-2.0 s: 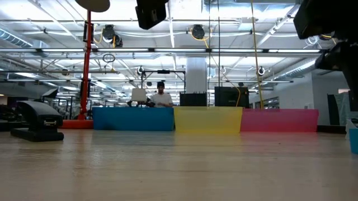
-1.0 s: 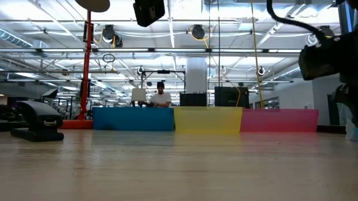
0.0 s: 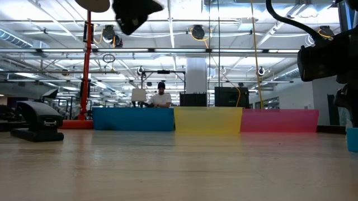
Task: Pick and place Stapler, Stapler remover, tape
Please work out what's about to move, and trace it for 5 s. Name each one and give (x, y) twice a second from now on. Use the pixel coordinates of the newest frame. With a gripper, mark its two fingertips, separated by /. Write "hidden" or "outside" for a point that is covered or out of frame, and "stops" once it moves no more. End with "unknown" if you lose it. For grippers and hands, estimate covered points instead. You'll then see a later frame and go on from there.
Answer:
blue tape roll: (355, 140) (346, 135) (296, 109) (243, 80) (239, 93) hidden hidden hidden hidden hidden hidden
robot's left gripper: (159, 10)/outside (96, 24)/outside (75, 36)/(50, 10) (73, 35)/(46, 9) (78, 38)/(54, 13) (79, 39)/(57, 14) (79, 40)/(57, 14) (78, 40)/(57, 14) (77, 39)/(54, 13) (73, 43)/(47, 19) (66, 41)/(35, 15)
robot's right gripper: outside outside (288, 110)/(288, 110) (247, 80)/(247, 79) (241, 92)/(242, 92) (240, 108)/(240, 107) (238, 113)/(240, 112) (237, 114)/(239, 111) (243, 84)/(245, 84) (308, 34)/(307, 42) outside

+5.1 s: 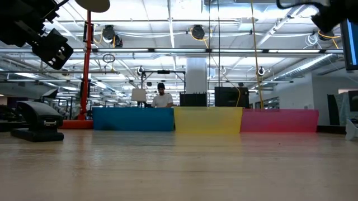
yellow tape roll: hidden hidden hidden hidden hidden (315, 27) (273, 46) (258, 88) (256, 109) hidden hidden
robot's left gripper: (64, 40)/(32, 13) (60, 39)/(26, 10) (59, 39)/(26, 9) (59, 39)/(26, 9) (59, 38)/(26, 8) (62, 30)/outside (67, 32)/(36, 4) (70, 34)/(41, 6) (75, 37)/(52, 10) (79, 39)/(58, 13) (79, 39)/(58, 13)
robot's right gripper: outside outside outside outside outside outside (268, 52)/(269, 53) (260, 92)/(261, 92) (258, 115)/(259, 115) (260, 118)/(261, 117) (258, 118)/(259, 118)

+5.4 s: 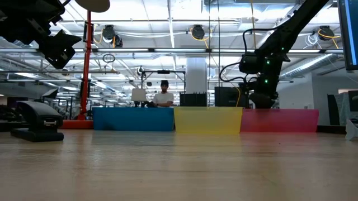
robot's left gripper: (79, 39)/(58, 13) (78, 39)/(58, 12) (79, 38)/(56, 14) (72, 34)/(43, 8) stops
robot's right gripper: (258, 119)/(260, 118) (261, 101)/(263, 100) (313, 63)/(320, 69) (350, 38)/outside (326, 25)/(330, 39) (321, 7)/(322, 24) outside outside outside outside outside

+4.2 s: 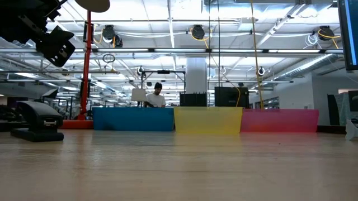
pale green stapler: hidden hidden hidden hidden hidden hidden hidden hidden (249, 59) (234, 47) (218, 36)
robot's left gripper: (71, 35)/(43, 7) (71, 35)/(43, 8) (71, 35)/(43, 8) (71, 35)/(43, 7) (71, 35)/(43, 7) (76, 3)/outside outside outside outside (190, 26)/(196, 7) (202, 31)/(207, 11)
robot's right gripper: outside outside outside outside outside outside outside (270, 53)/(270, 60) (249, 63)/(248, 67) (232, 52)/(230, 57) (215, 35)/(213, 42)

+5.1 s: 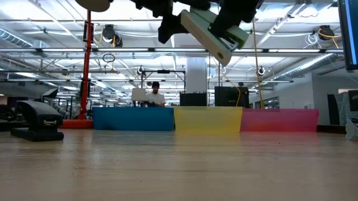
pale green stapler: (215, 35) (210, 32) (200, 32) (172, 49) (152, 67) (150, 84) (148, 100) (148, 107) (148, 109) hidden hidden
robot's left gripper: (203, 30)/(208, 9) (198, 36)/(202, 16) (200, 28)/(202, 15) (164, 46)/(169, 42) (151, 66)/(155, 65) (149, 84)/(153, 83) (147, 95)/(150, 94) (146, 104)/(149, 104) (144, 109)/(147, 109) (136, 111)/(141, 113) (136, 77)/(140, 74)
robot's right gripper: (212, 34)/(210, 41) (202, 27)/(201, 35) (202, 23)/(201, 34) (220, 35)/(217, 56) (228, 44)/(223, 62) (228, 51)/(224, 66) (220, 56)/(219, 69) (214, 56)/(216, 69) (210, 53)/(212, 67) stops

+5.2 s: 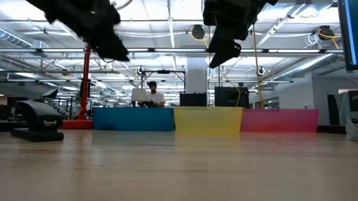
black stapler: (39, 122) (39, 122) (39, 122) (39, 122) (40, 122) (51, 111) (120, 64) (140, 79) (149, 94) (142, 104) hidden
robot's left gripper: (130, 62)/(130, 56) (102, 49)/(86, 45) (84, 88)/(57, 90) (69, 100)/(39, 100) (63, 127)/(33, 129) (58, 127)/(45, 126) (136, 63)/(134, 62) (156, 69)/(157, 70) (160, 93)/(160, 94) (151, 106)/(152, 107) (148, 118)/(149, 119)
robot's right gripper: (210, 53)/(212, 67) (210, 53)/(212, 66) (207, 52)/(210, 65) (207, 51)/(209, 65) (206, 50)/(208, 64) (206, 50)/(208, 64) (209, 56)/(210, 69) (209, 63)/(211, 75) (205, 59)/(206, 71) (195, 51)/(195, 62) (193, 49)/(193, 59)

